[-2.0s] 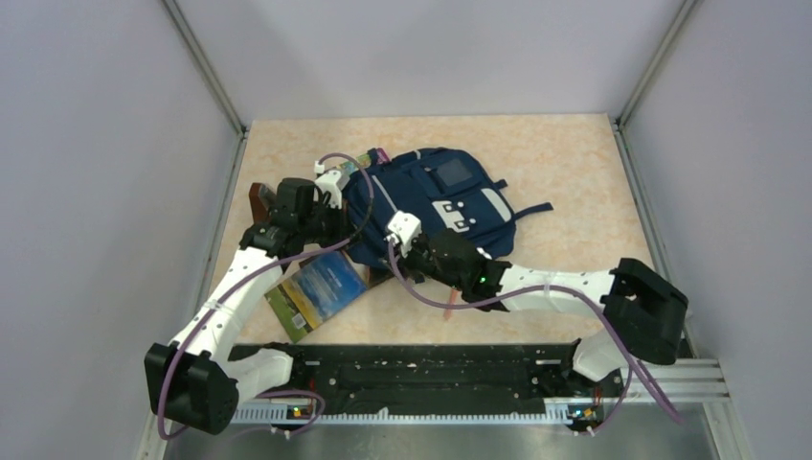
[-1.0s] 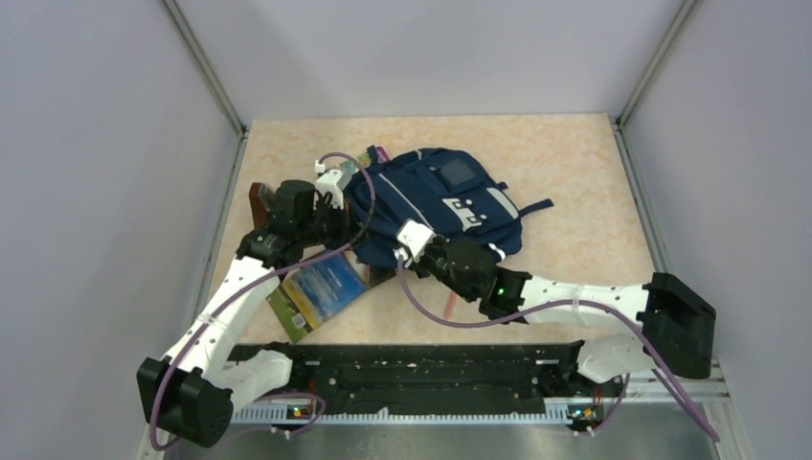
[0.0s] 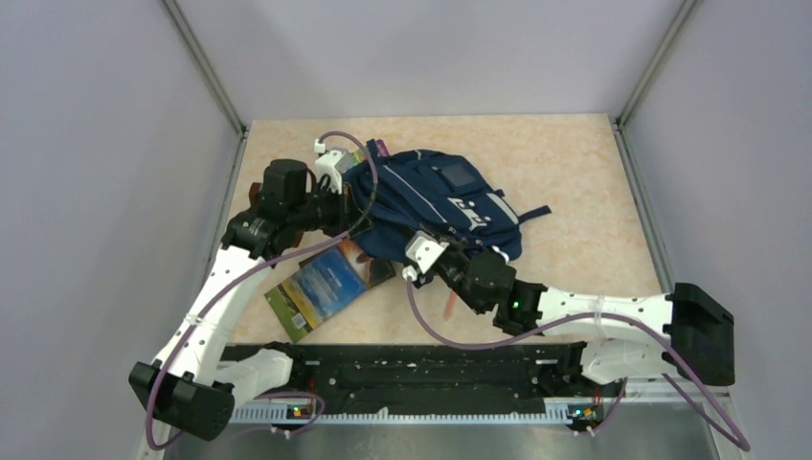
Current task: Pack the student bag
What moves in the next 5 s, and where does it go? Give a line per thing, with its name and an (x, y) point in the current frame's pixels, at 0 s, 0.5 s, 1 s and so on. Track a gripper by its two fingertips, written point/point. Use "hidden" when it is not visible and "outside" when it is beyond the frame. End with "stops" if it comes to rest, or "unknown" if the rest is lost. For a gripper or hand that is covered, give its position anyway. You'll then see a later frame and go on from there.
navy blue backpack: (433, 208) (431, 195) (441, 191) (451, 190) (453, 191) (456, 193) (461, 195) (466, 197) (476, 196) (494, 196) (502, 198)
robot's left gripper: (368, 222)/(368, 222) (376, 221)/(376, 221) (411, 232)/(411, 232) (433, 226)/(433, 226) (441, 226)/(441, 226) (446, 233)/(446, 233) (445, 238)/(445, 238) (433, 235)/(433, 235) (428, 236)/(428, 236) (434, 235)/(434, 235) (426, 239)/(426, 239)
robot's right gripper: (420, 223)/(421, 222) (423, 193)/(423, 192) (444, 199)/(470, 184) (469, 233)/(488, 240) (463, 238)/(476, 251) (458, 232)/(470, 241) (475, 226)/(476, 226) (489, 223)/(489, 224) (506, 221)/(507, 222) (529, 226)/(530, 226) (535, 231)/(535, 232)

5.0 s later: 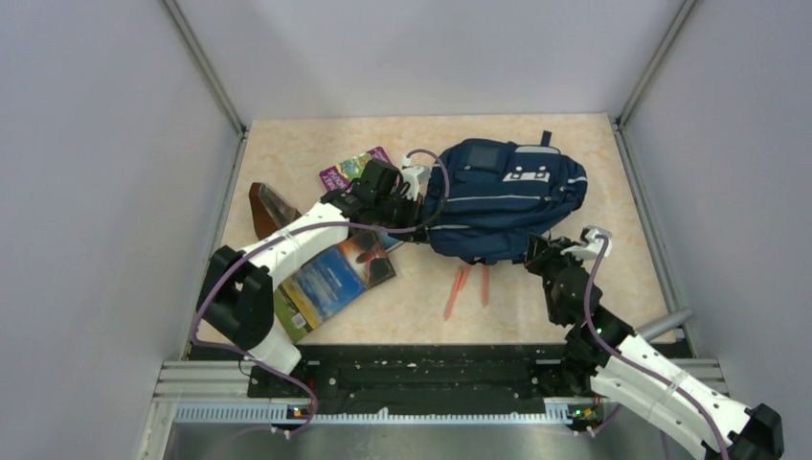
robot's left gripper: (426, 239)/(426, 239) (415, 231)/(415, 231) (391, 214)/(414, 228) (430, 216)/(449, 235) (441, 213)/(459, 232) (450, 216)/(466, 236) (469, 226)/(469, 226) (467, 187)/(467, 187) (458, 189)/(458, 189) (451, 188)/(451, 188) (447, 186)/(447, 186)
robot's right gripper: (534, 232)/(535, 232) (528, 233)/(529, 233) (525, 235)/(526, 235) (522, 236)/(523, 236) (521, 236)/(522, 237) (521, 237)/(522, 237) (521, 238)/(522, 238) (513, 248)/(514, 248) (509, 242)/(540, 249) (486, 212)/(525, 202) (482, 207)/(494, 200)

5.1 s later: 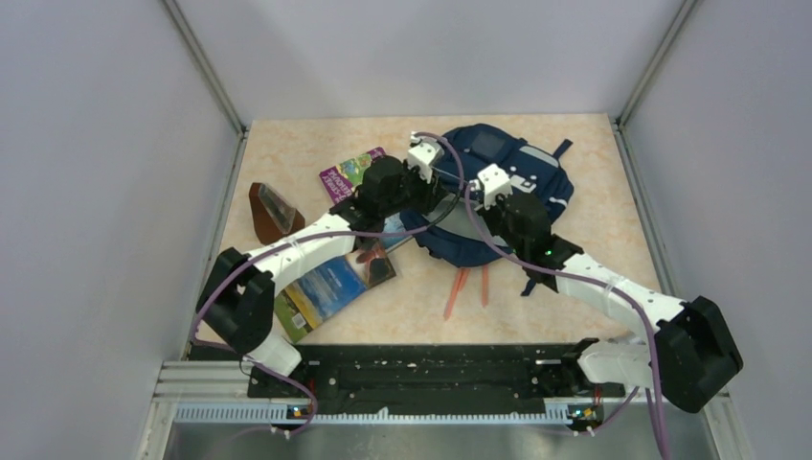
navy blue backpack: (491, 196) (496, 195) (498, 195) (495, 197) (490, 200) (477, 207) (468, 218) (473, 218) (491, 209) stops
robot's left gripper: (439, 185)/(447, 190) (406, 186)/(434, 189) (414, 204)/(422, 204) (402, 196)/(402, 196) (392, 198)/(393, 198) (357, 213)/(385, 211) (340, 252)/(370, 248) (355, 239)/(384, 242) (337, 266)/(369, 265) (341, 287)/(376, 292) (332, 292)/(365, 291)
robot's right gripper: (487, 202)/(488, 201) (491, 197)/(492, 196) (502, 189)/(503, 188) (526, 167)/(528, 166) (543, 173)/(545, 173) (535, 176)/(537, 176) (529, 179)/(531, 179) (532, 180)/(534, 180) stops

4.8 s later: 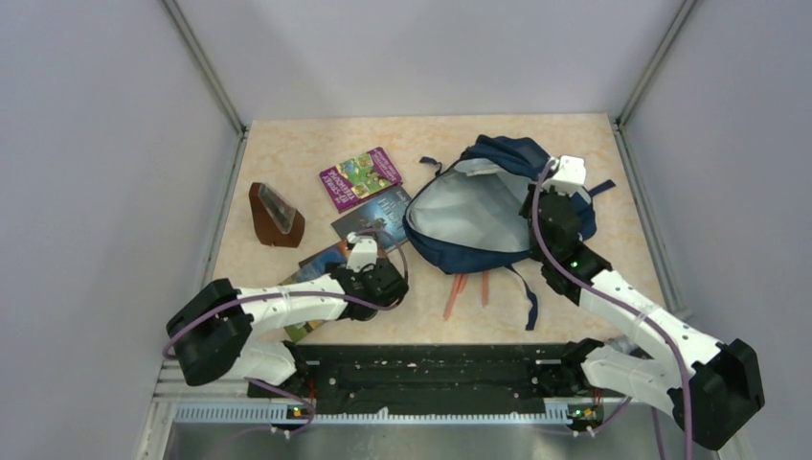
blue and green landscape-cover book: (316, 294) (316, 294) (315, 294) (314, 294) (313, 290) (313, 281) (315, 275) (317, 272) (314, 271) (317, 264) (345, 241)
dark brown book: (351, 263) (351, 263) (351, 263) (351, 263) (349, 259) (341, 250) (337, 244) stops
robot's left gripper: (333, 290)/(368, 290) (333, 297)/(361, 295) (343, 291)/(345, 291) (317, 309)/(353, 299) (316, 310)/(349, 301) (329, 287)/(346, 285) (338, 264)/(357, 261) (321, 289)/(352, 283) (323, 288)/(334, 286) (334, 277)/(334, 277) (364, 239)/(364, 239)

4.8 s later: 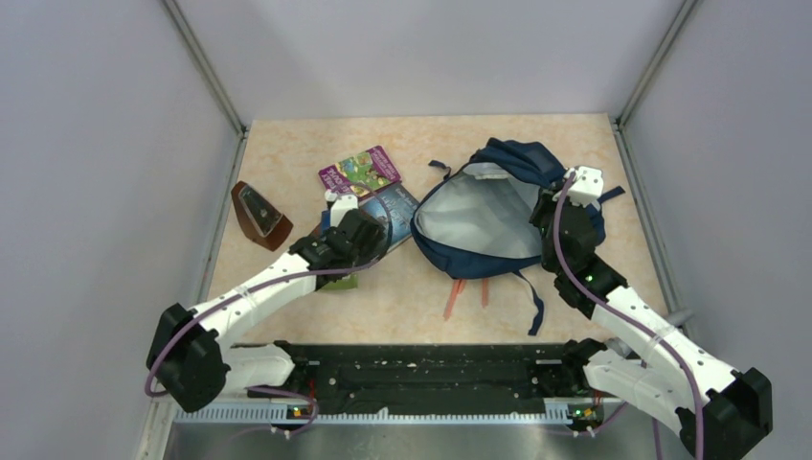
blue and green landscape-cover book: (335, 250) (367, 223) (363, 209) (363, 209) (362, 217) (393, 212) (441, 222) (471, 236) (469, 235) (457, 228) (462, 231)
robot's left gripper: (354, 255)/(354, 255) (372, 216)/(372, 216) (359, 201)/(359, 201) (350, 201)/(355, 200) (346, 224)/(346, 224) (363, 216)/(364, 216) (432, 234)/(433, 234) (453, 249)/(454, 249) (461, 233)/(462, 233) (442, 224)/(444, 225) (442, 235)/(443, 235)

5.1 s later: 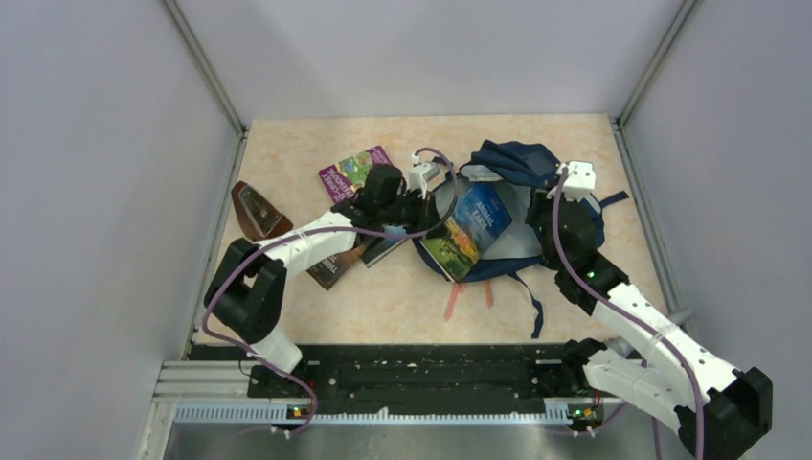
blue and green landscape-cover book: (467, 231) (482, 220) (491, 214) stops
robot's left gripper: (448, 232)/(449, 233) (465, 219)/(466, 219) (478, 211)/(479, 211) (449, 216)/(468, 218) (451, 223)/(471, 226) (462, 225)/(482, 227) (472, 225)/(491, 229) (435, 213)/(459, 221) (369, 232)/(399, 239) (360, 234)/(386, 242) (358, 225)/(382, 234)

